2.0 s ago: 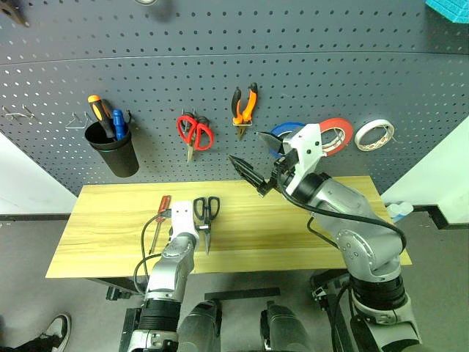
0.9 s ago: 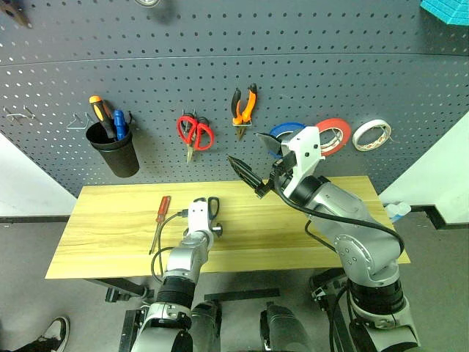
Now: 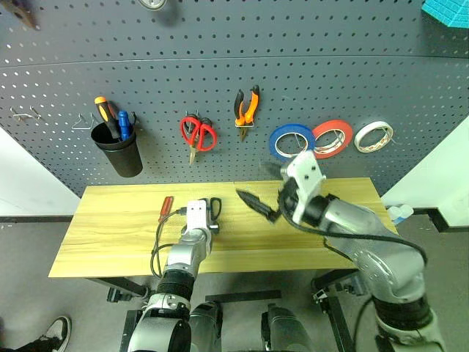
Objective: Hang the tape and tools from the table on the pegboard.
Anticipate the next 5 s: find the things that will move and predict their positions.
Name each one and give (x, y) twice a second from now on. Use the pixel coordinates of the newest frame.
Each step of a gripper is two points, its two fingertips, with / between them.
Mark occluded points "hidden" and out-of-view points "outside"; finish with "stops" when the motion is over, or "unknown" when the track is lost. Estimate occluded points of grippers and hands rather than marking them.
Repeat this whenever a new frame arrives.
blue-handled scissors: (207, 219) (207, 219) (207, 219) (207, 218) (205, 217) (206, 219) (209, 222) (211, 222) (216, 212) (219, 195) (214, 179)
left gripper: (185, 227)/(216, 226) (185, 228)/(217, 226) (186, 228)/(217, 226) (190, 228)/(215, 227) (200, 228)/(209, 228) (203, 230)/(208, 230) (204, 233)/(210, 234) (205, 233)/(211, 235) (209, 224)/(215, 226) (211, 207)/(217, 209) (204, 190)/(211, 193)
right gripper: (236, 190)/(260, 164) (244, 215)/(264, 187) (247, 219)/(266, 190) (248, 221)/(266, 190) (246, 217)/(265, 186) (245, 217)/(264, 186) (244, 218)/(263, 186) (243, 218)/(262, 186) (244, 218)/(263, 186) (256, 216)/(274, 185) (285, 214)/(302, 182)

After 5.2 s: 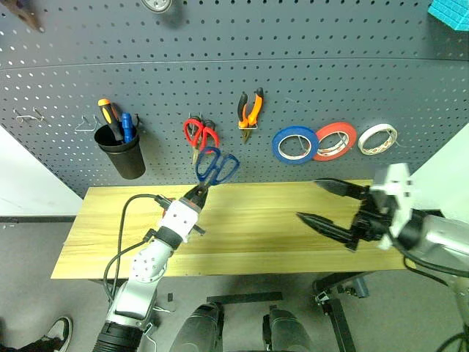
blue-handled scissors: (213, 173) (204, 162) (202, 158) (200, 153) (195, 152) (194, 151) (191, 148) (199, 147) (204, 148) (203, 149) (198, 150)
left gripper: (202, 183)/(208, 186) (195, 173)/(201, 176) (193, 170)/(200, 173) (192, 166)/(199, 169) (187, 165)/(194, 168) (186, 165)/(193, 167) (184, 163)/(191, 165) (174, 164)/(198, 173) (152, 191)/(182, 199) (138, 206)/(170, 210) (134, 206)/(167, 208)
right gripper: (296, 213)/(314, 180) (314, 203)/(332, 170) (319, 197)/(338, 165) (324, 192)/(344, 160) (324, 193)/(344, 160) (324, 194)/(344, 162) (324, 195)/(344, 162) (324, 195)/(344, 163) (290, 227)/(306, 195) (259, 237)/(274, 207) (255, 234)/(271, 207)

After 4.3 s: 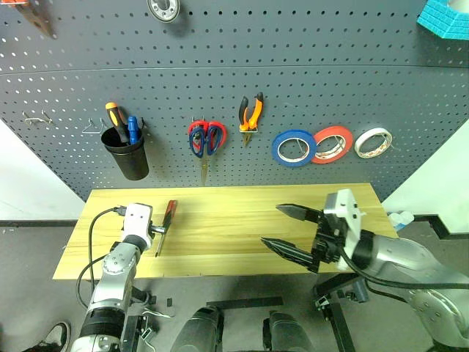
blue-handled scissors: (204, 149) (200, 150) (195, 150) (194, 150) (193, 150) (194, 150) (195, 149) (194, 148) (192, 147) (196, 147) (198, 146)
red-handled screwdriver: (162, 222) (162, 222) (162, 222) (162, 222) (162, 222) (162, 222) (162, 222) (159, 223) (161, 230) (172, 246) (192, 239)
left gripper: (139, 205)/(171, 210) (136, 206)/(168, 209) (132, 207)/(165, 207) (136, 206)/(170, 209) (135, 215)/(168, 218) (135, 219)/(167, 221) (137, 221)/(168, 223) (151, 222)/(162, 224) (158, 228)/(165, 230) (168, 245)/(176, 247) (189, 238)/(197, 242)
right gripper: (261, 238)/(276, 207) (256, 235)/(272, 207) (252, 232)/(269, 207) (253, 234)/(270, 209) (254, 236)/(271, 211) (254, 239)/(271, 215) (254, 243)/(271, 218) (254, 244)/(271, 220) (262, 244)/(278, 218) (276, 237)/(292, 209) (278, 235)/(294, 207)

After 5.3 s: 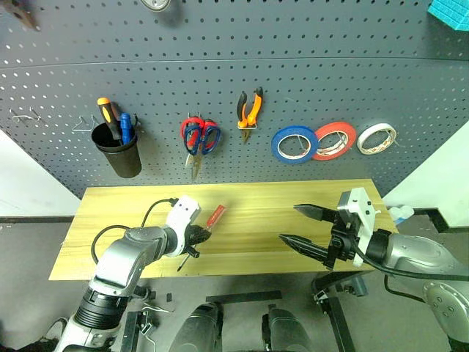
red-handled screwdriver: (206, 232) (180, 206) (152, 159) (123, 87) (105, 54) (94, 50) (95, 66) (110, 90) (106, 115) (108, 128) hidden
left gripper: (204, 230)/(211, 235) (178, 201)/(186, 207) (147, 153)/(162, 160) (113, 81)/(133, 90) (93, 49)/(116, 58) (81, 46)/(104, 54) (85, 67)/(104, 70) (103, 92)/(119, 95) (99, 117)/(116, 119) (66, 112)/(117, 115) (104, 39)/(166, 61)
right gripper: (278, 235)/(293, 207) (281, 230)/(296, 203) (281, 223)/(296, 194) (281, 217)/(295, 188) (284, 201)/(297, 170) (296, 177)/(308, 146) (299, 173)/(311, 140) (303, 172)/(314, 138) (305, 171)/(316, 136) (306, 171)/(318, 136) (298, 168)/(312, 133)

